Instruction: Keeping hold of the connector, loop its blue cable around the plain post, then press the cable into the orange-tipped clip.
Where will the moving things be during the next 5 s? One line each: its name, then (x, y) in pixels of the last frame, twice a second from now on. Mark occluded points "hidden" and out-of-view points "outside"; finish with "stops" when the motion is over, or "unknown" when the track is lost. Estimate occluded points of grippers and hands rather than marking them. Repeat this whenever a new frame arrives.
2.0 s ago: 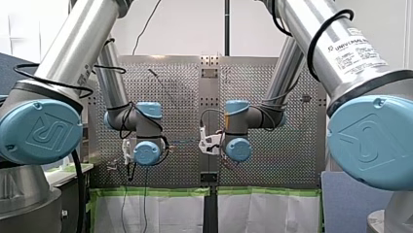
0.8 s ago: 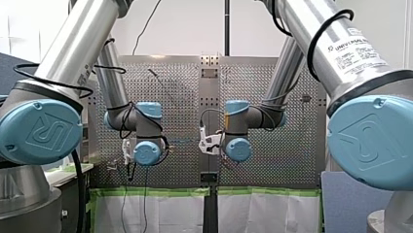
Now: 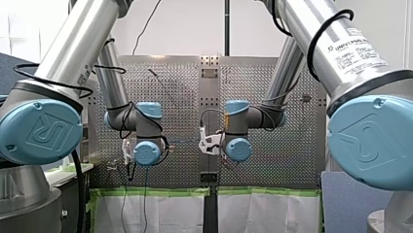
blue cable with connector: (158, 154) (158, 154) (158, 154) (158, 154) (156, 156) (153, 157) (150, 157) (148, 151) (147, 141) (146, 131) (145, 122)
robot's left gripper: (162, 142) (162, 142) (162, 142) (162, 142) (162, 142) (157, 147) (155, 147) (151, 136) (156, 112) (154, 87) (146, 62)
robot's right gripper: (221, 137) (221, 137) (221, 137) (221, 137) (221, 137) (221, 153) (222, 155) (213, 128) (216, 101) (220, 76) (221, 61)

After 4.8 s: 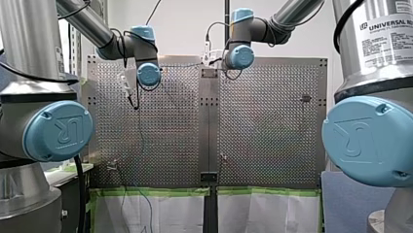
blue cable with connector: (146, 124) (143, 119) (139, 114) (134, 110) (119, 106) (123, 111) (129, 116) (137, 119) (148, 123) stops
robot's left gripper: (149, 72) (145, 55) (142, 53) (136, 53) (127, 51) (135, 68) (136, 81) (139, 83) (141, 90) stops
robot's right gripper: (222, 63) (218, 65) (214, 60) (213, 60) (209, 72) (210, 74) (210, 77) (207, 92) (208, 100) (211, 117) (212, 134)

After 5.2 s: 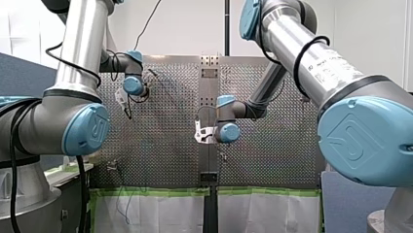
blue cable with connector: (148, 125) (151, 126) (152, 129) (155, 132) (157, 133) (159, 133) (159, 133) (160, 132) stops
robot's right gripper: (211, 136) (208, 142) (207, 160) (213, 183) (229, 201) (242, 198) (244, 200) (246, 188) (247, 175) (249, 166) (250, 162)

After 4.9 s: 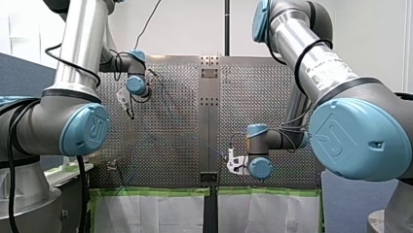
blue cable with connector: (160, 129) (159, 129) (158, 129) (157, 129) (157, 129) (156, 129) (155, 128) (155, 128) (154, 128) (152, 129) (150, 129)
robot's left gripper: (145, 92) (141, 96) (135, 98) (133, 98) (130, 99) (135, 98) (131, 91) (134, 83) (137, 85) (131, 92) (126, 104)

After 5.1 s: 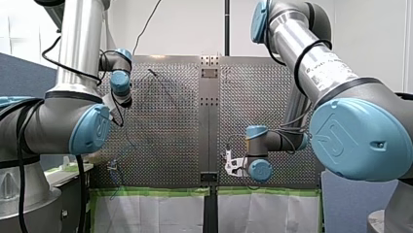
blue cable with connector: (150, 129) (148, 131) (149, 130) (149, 129) (150, 129) (150, 128) (149, 127) (148, 124) (145, 118) stops
robot's left gripper: (126, 104) (125, 117) (126, 118) (126, 112) (130, 105) (134, 98) (134, 89) (131, 76) (132, 65) (131, 66) (136, 66)

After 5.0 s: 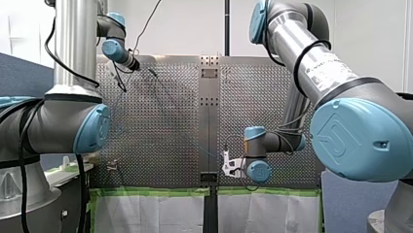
blue cable with connector: (146, 118) (147, 120) (148, 122) (150, 124) (152, 127) (154, 127) stops
robot's left gripper: (136, 66) (139, 68) (139, 73) (139, 78) (139, 85) (139, 78) (141, 73) (144, 65) (142, 55) (144, 66) (148, 70)

